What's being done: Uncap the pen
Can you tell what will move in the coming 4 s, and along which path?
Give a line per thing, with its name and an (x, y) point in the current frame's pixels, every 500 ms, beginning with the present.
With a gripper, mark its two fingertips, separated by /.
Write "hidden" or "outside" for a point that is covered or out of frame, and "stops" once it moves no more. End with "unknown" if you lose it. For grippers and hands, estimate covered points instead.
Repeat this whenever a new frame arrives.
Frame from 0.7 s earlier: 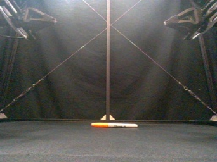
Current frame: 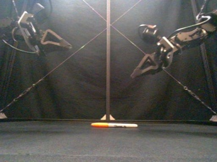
orange pen cap: (100, 125) (100, 125) (100, 125) (94, 106) (87, 81) (83, 66) (80, 60) (77, 58) (73, 56)
white marker pen body: (117, 125) (117, 125) (117, 125) (112, 107) (105, 85) (100, 71) (100, 65) (103, 63) (107, 61)
robot's left gripper: (66, 43)/(66, 43) (70, 57)/(69, 55) (74, 65)/(73, 55) (76, 65)/(75, 54) (78, 61)/(78, 50) (79, 59)/(78, 47) (78, 60)/(78, 48) (78, 58)/(78, 49) (75, 55)/(75, 49)
robot's right gripper: (133, 69)/(133, 69) (121, 98)/(124, 102) (124, 115)/(127, 117) (126, 123)/(127, 124) (113, 78)/(113, 79) (109, 66)/(109, 67) (107, 60)/(107, 62) (106, 58)/(106, 60) (111, 57)/(110, 58)

